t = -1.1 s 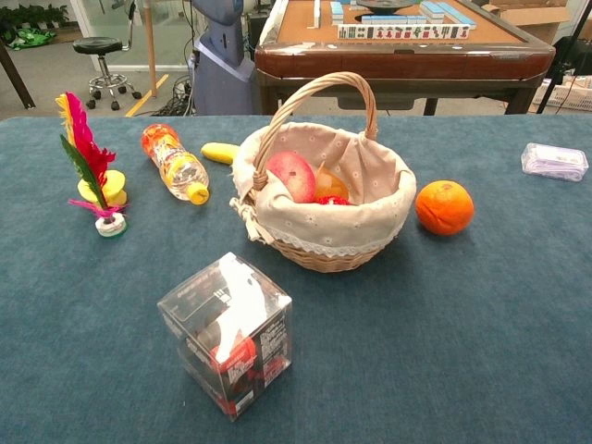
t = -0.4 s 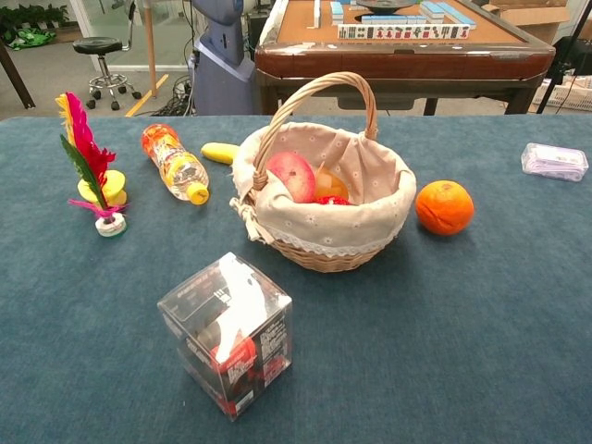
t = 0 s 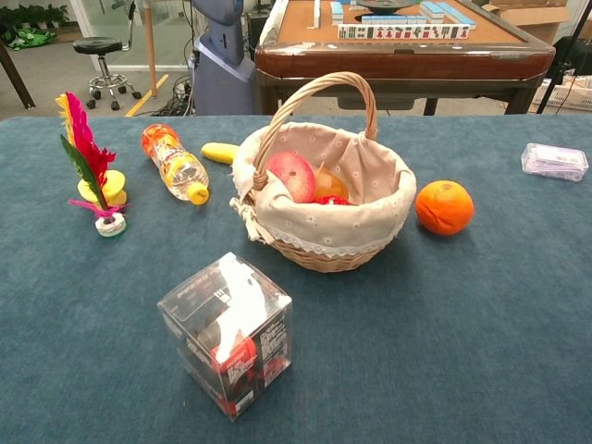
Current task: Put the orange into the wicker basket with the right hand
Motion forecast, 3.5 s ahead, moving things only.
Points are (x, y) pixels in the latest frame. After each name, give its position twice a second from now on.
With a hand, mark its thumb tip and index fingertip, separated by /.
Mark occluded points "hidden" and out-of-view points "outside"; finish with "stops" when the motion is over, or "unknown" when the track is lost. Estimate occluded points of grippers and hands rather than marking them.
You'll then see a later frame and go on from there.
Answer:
orange: (444, 208) (444, 208) (444, 208) (449, 208) (442, 179) (410, 163) (365, 177) (366, 182)
robot hand: outside (526, 205)/(481, 130) (466, 222)/(426, 159) (459, 224)/(429, 181) (452, 197)/(419, 151) (430, 170)/(392, 114) (403, 155)/(364, 86) (540, 154)/(489, 69)

